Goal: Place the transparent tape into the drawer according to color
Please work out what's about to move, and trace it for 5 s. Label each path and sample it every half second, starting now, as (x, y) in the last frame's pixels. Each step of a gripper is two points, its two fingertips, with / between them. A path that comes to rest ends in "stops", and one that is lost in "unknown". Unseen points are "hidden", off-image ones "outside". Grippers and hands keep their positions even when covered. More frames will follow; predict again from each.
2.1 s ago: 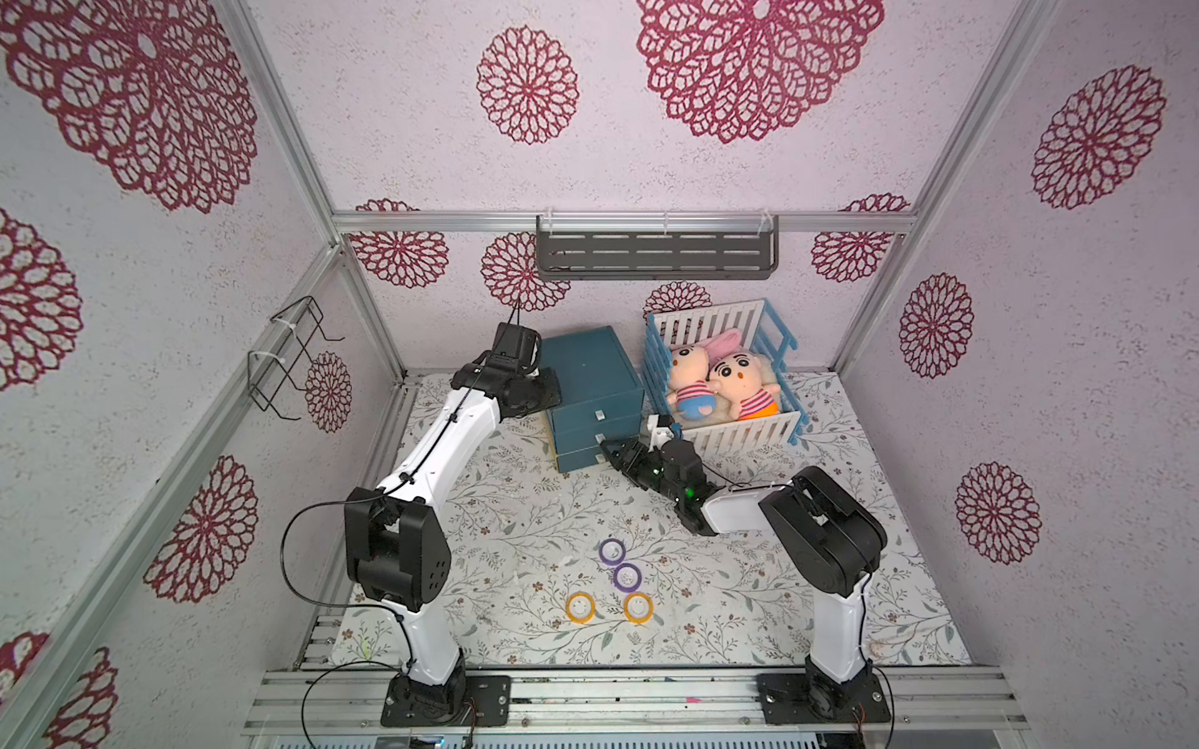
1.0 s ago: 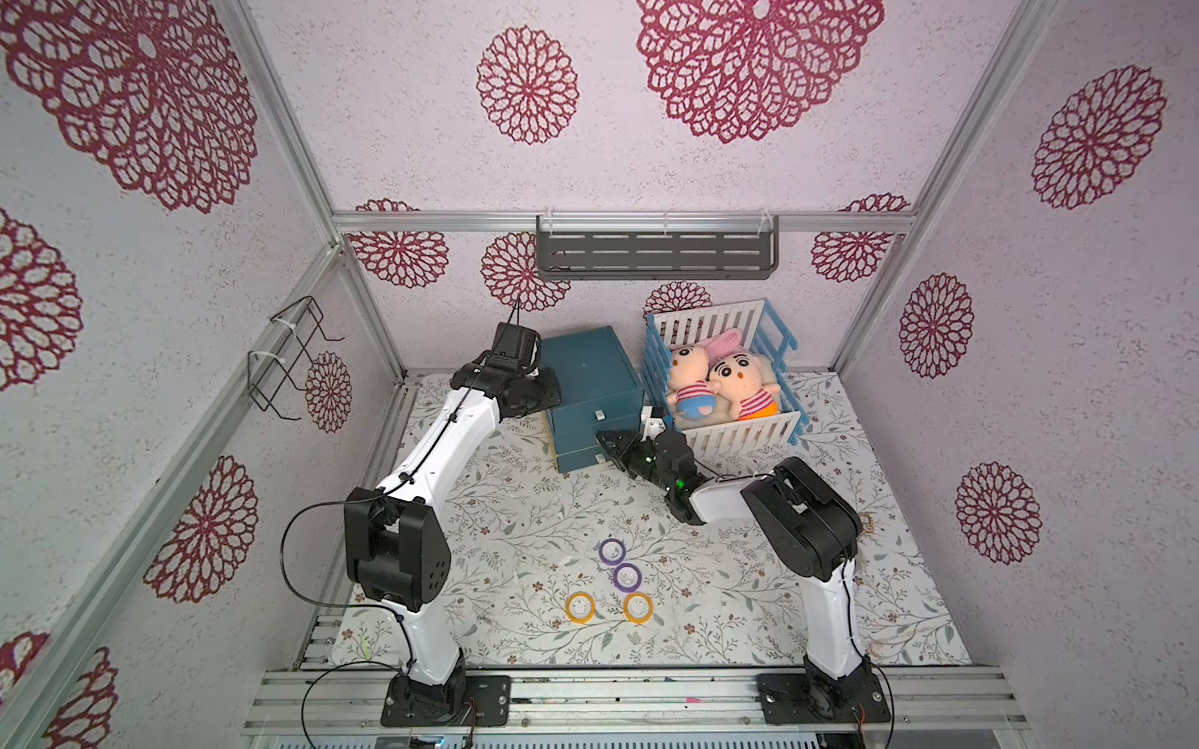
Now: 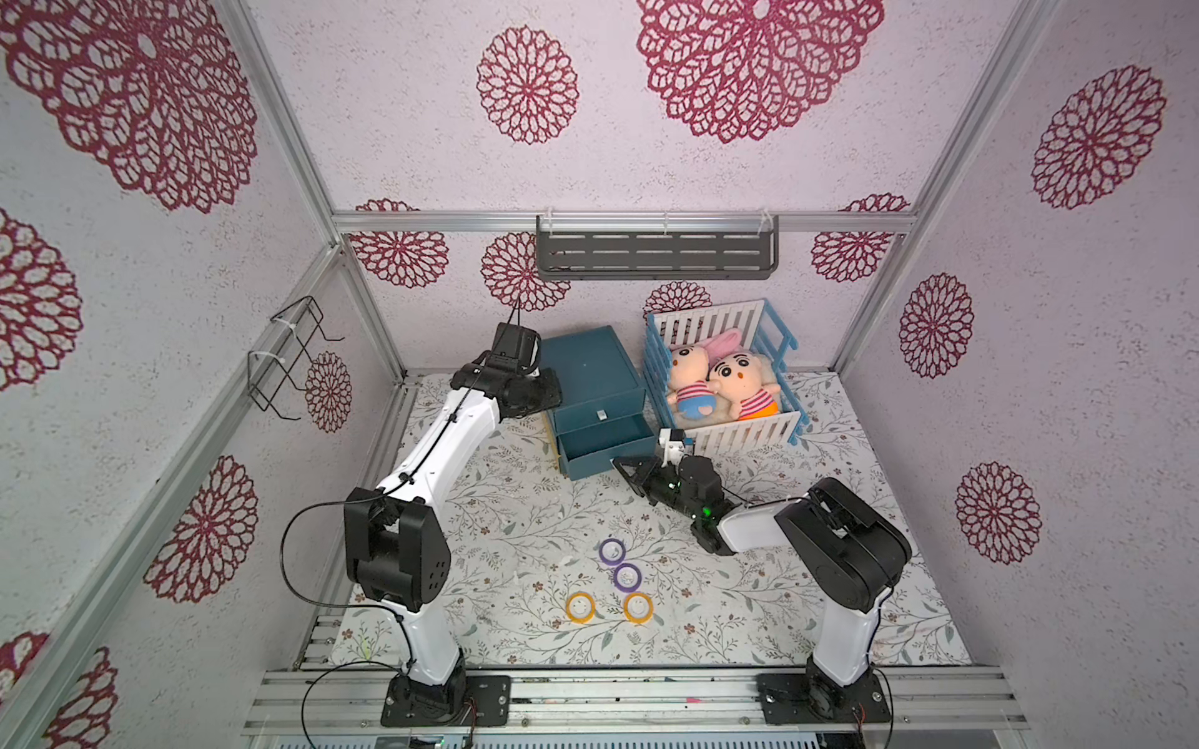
robot's left gripper: (546, 399)/(561, 394) (546, 399)/(561, 395) (544, 402)/(560, 397) (545, 402)/(560, 398) (547, 403)/(562, 398) (542, 409)/(564, 402) (524, 426)/(566, 410) (516, 458)/(559, 442) (515, 459)/(557, 443) (512, 462)/(555, 447) (512, 473)/(555, 457)
robot's right gripper: (616, 460)/(616, 461) (619, 477)/(620, 478) (615, 475)/(627, 487) (624, 486)/(645, 496) (635, 516)/(666, 511) (643, 579)/(673, 566) (645, 604)/(673, 585) (638, 607)/(663, 589) (641, 611)/(657, 599) stops

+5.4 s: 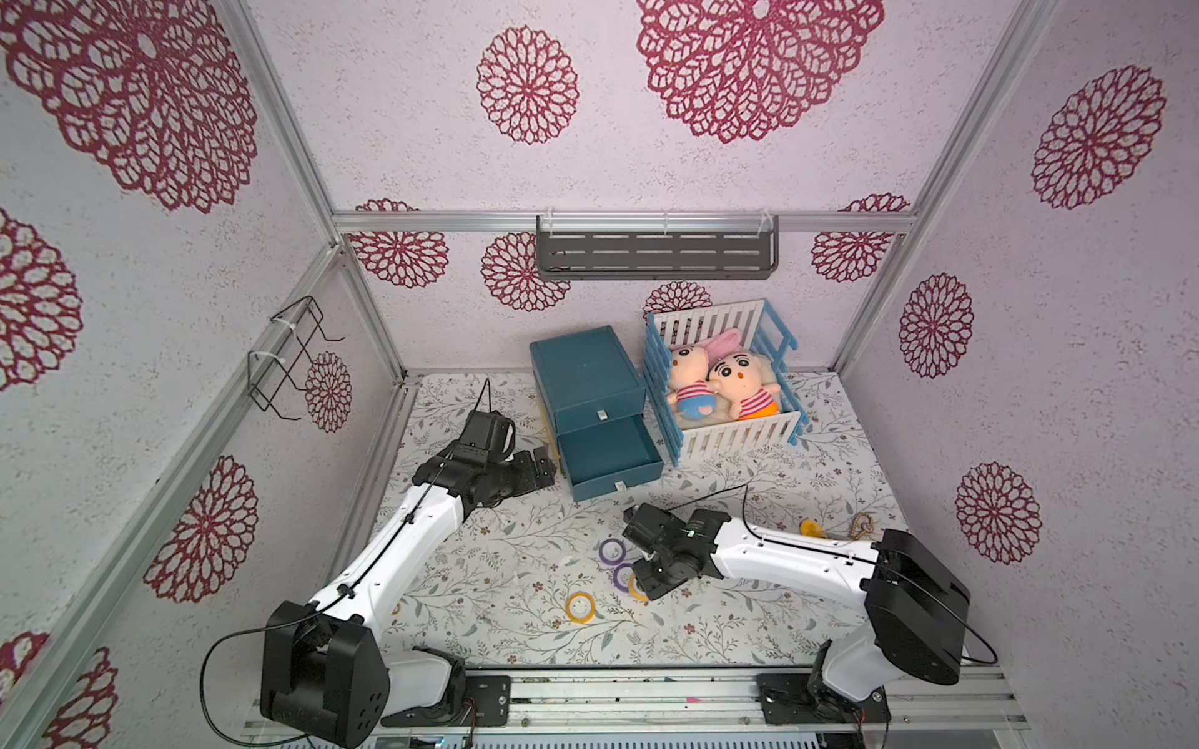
yellow tape ring: (641, 588) (638, 533) (635, 477) (632, 447) (629, 453) (626, 460) stops
robot's left gripper: (512, 485)/(555, 470) (517, 502)/(559, 486) (530, 521)/(572, 507) (537, 537)/(580, 526) (546, 558)/(591, 551) (543, 590)/(589, 588) (553, 605)/(584, 606) (554, 610)/(580, 611) (562, 610)/(575, 611) (565, 610)/(574, 611) (567, 599)/(576, 599)
robot's right gripper: (648, 582)/(656, 578) (650, 507)/(658, 504) (644, 443)/(652, 441) (635, 444)/(647, 442) (625, 446)/(651, 440) (635, 460)/(678, 450) (652, 484)/(695, 475) (658, 485)/(701, 477) (661, 483)/(704, 475) (662, 497)/(704, 490) (667, 506)/(708, 502)

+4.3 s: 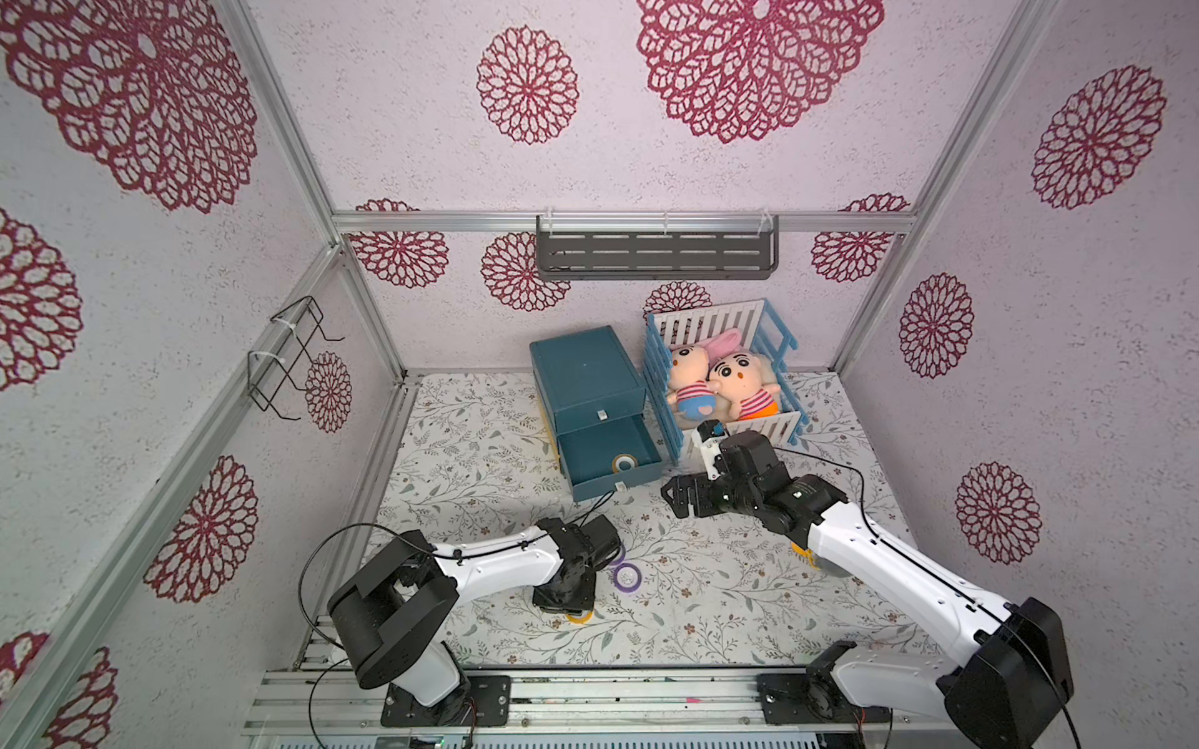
yellow tape ring: (581, 607) (585, 594) (589, 570) (593, 503) (590, 461) hidden (590, 476) stops
robot's left gripper: (565, 610)/(574, 611) (565, 608)/(574, 609) (575, 572)/(584, 573) (572, 501)/(581, 501) (573, 457)/(581, 456) (574, 455)/(583, 454) (567, 454)/(592, 454) (543, 431)/(595, 426) (519, 397)/(567, 385) (534, 394)/(564, 386) (541, 394)/(561, 389)
robot's right gripper: (663, 492)/(706, 485) (663, 501)/(705, 496) (670, 509)/(710, 505) (674, 505)/(714, 503) (676, 502)/(716, 500) (679, 500)/(719, 499) (678, 499)/(718, 498) (672, 503)/(709, 503) (655, 506)/(691, 503) (649, 507)/(686, 504) (638, 509)/(673, 505)

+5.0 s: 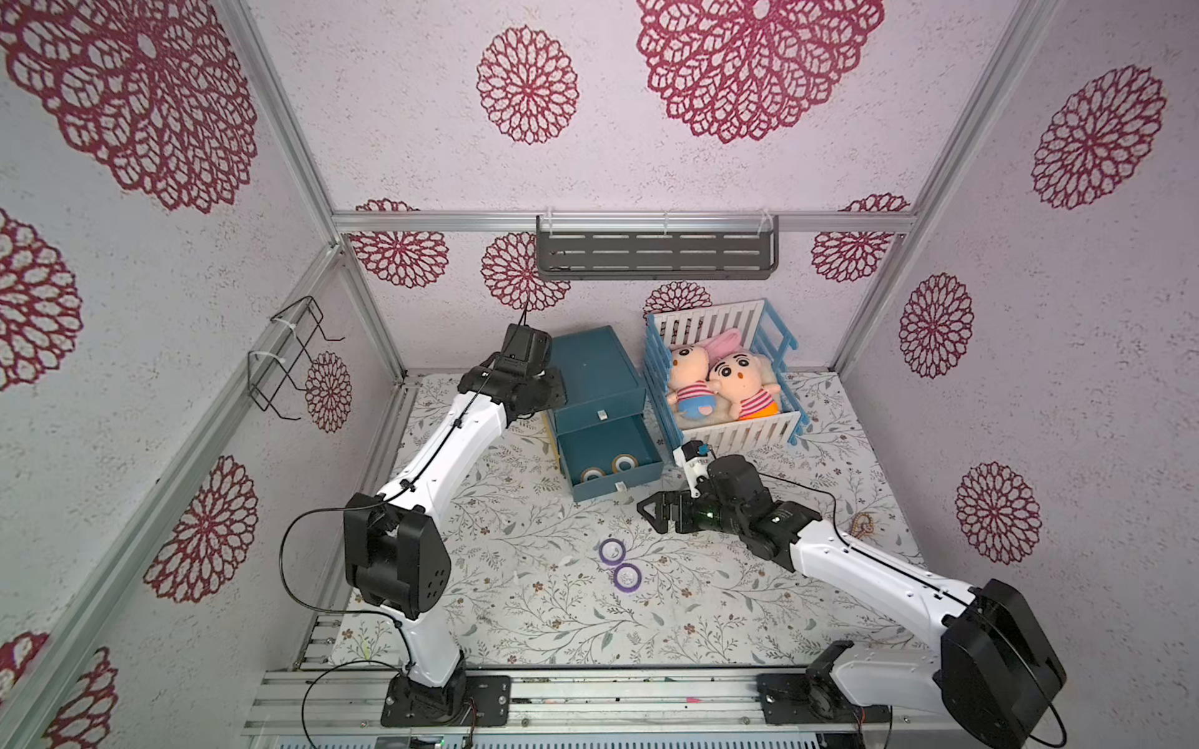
teal drawer: (611, 457) (611, 457) (611, 457) (610, 456) (606, 449) (601, 435) (599, 428) stops
robot's right gripper: (638, 509)/(673, 505) (625, 498)/(656, 493) (613, 501)/(639, 496) (606, 487)/(632, 481) (602, 477)/(627, 472) (590, 461)/(614, 456) (586, 450)/(609, 446) (581, 439)/(604, 435) (581, 439)/(604, 436) (605, 465)/(624, 467) (603, 463)/(614, 470)

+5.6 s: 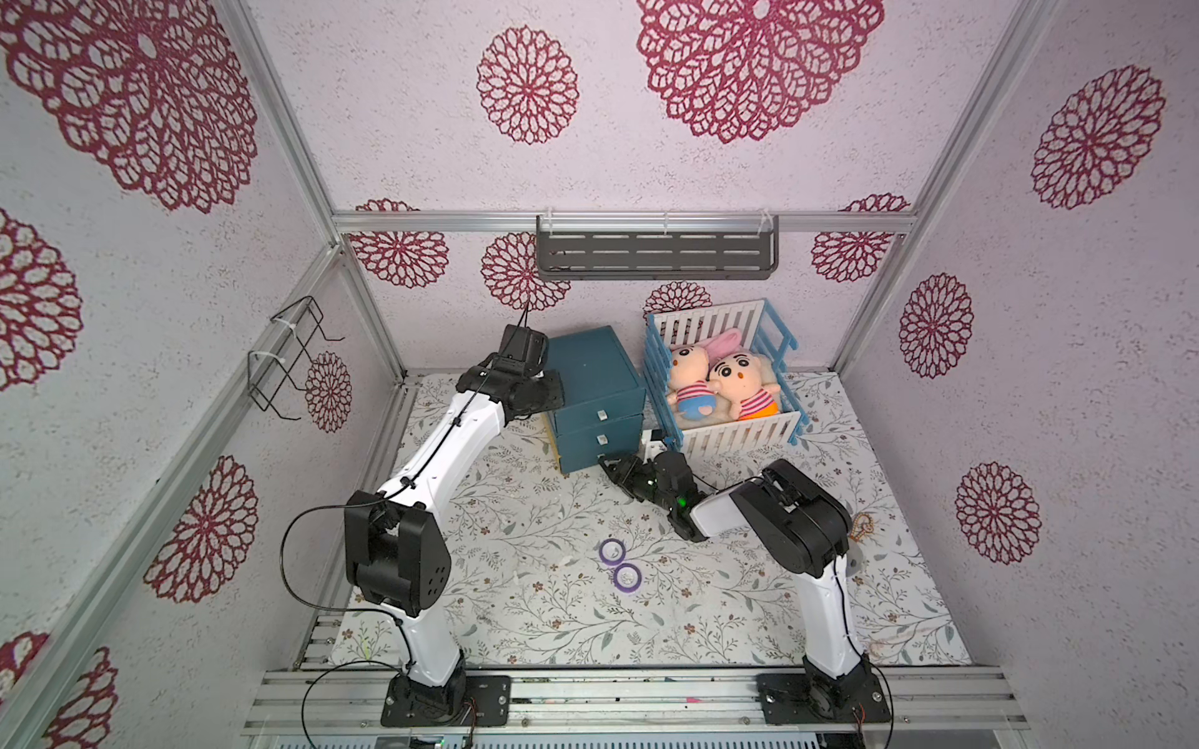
teal drawer: (596, 442) (596, 442) (596, 442) (596, 442) (598, 447) (603, 457) (609, 469) stops
robot's left gripper: (547, 397)/(559, 394) (547, 397)/(559, 394) (547, 397)/(559, 395) (548, 398)/(559, 395) (548, 398)/(560, 395) (549, 398)/(560, 395) (549, 398)/(560, 396) (549, 398)/(560, 396) (545, 405)/(567, 400) (537, 415)/(575, 404) (524, 445)/(566, 430)
robot's right gripper: (601, 458)/(609, 467) (600, 458)/(609, 467) (601, 454)/(608, 461) (603, 454)/(605, 457) (605, 457)/(606, 458) (614, 475)/(615, 476) (618, 494)/(619, 495) (615, 487)/(626, 495) (617, 501)/(638, 506) (618, 516)/(650, 510) (616, 553)/(647, 535)

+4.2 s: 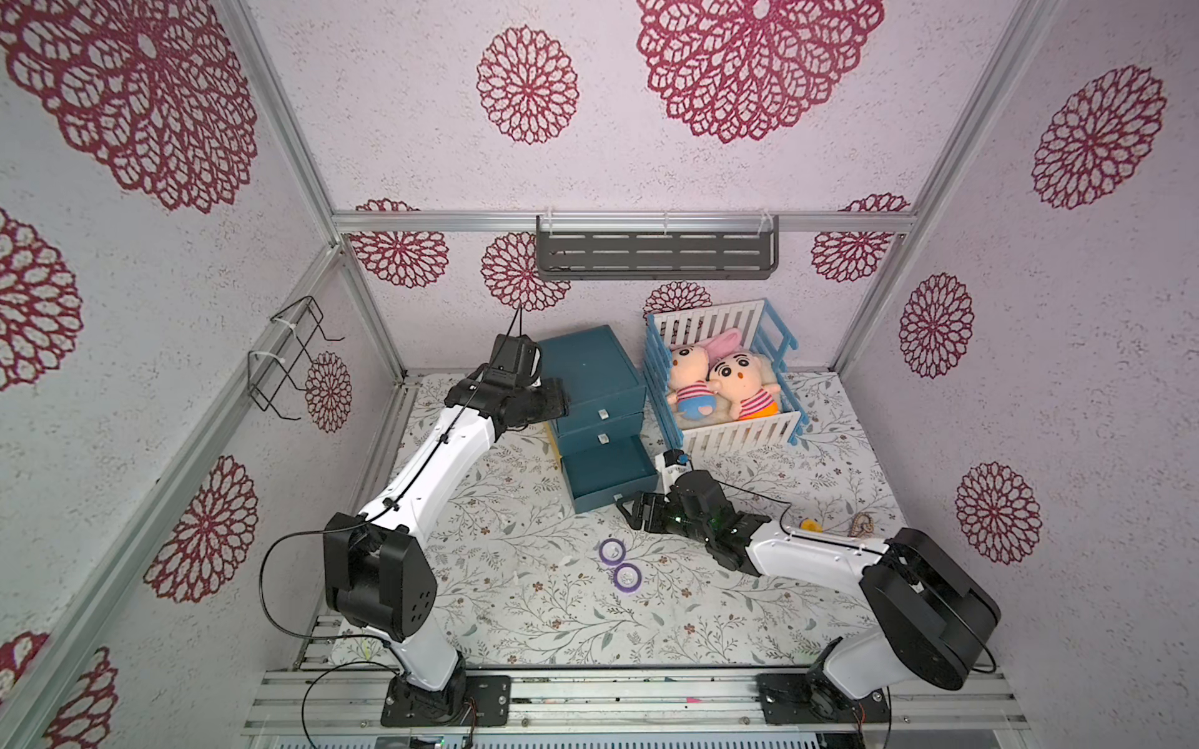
robot's left gripper: (542, 406)/(571, 399) (532, 426)/(574, 413) (519, 453)/(560, 436) stops
robot's right gripper: (618, 504)/(646, 506) (620, 530)/(652, 519) (614, 568)/(645, 547) (617, 587)/(646, 563) (618, 591)/(645, 566) (618, 589)/(644, 564) (625, 574)/(649, 554) (632, 573)/(651, 557) (629, 582)/(646, 567) stops

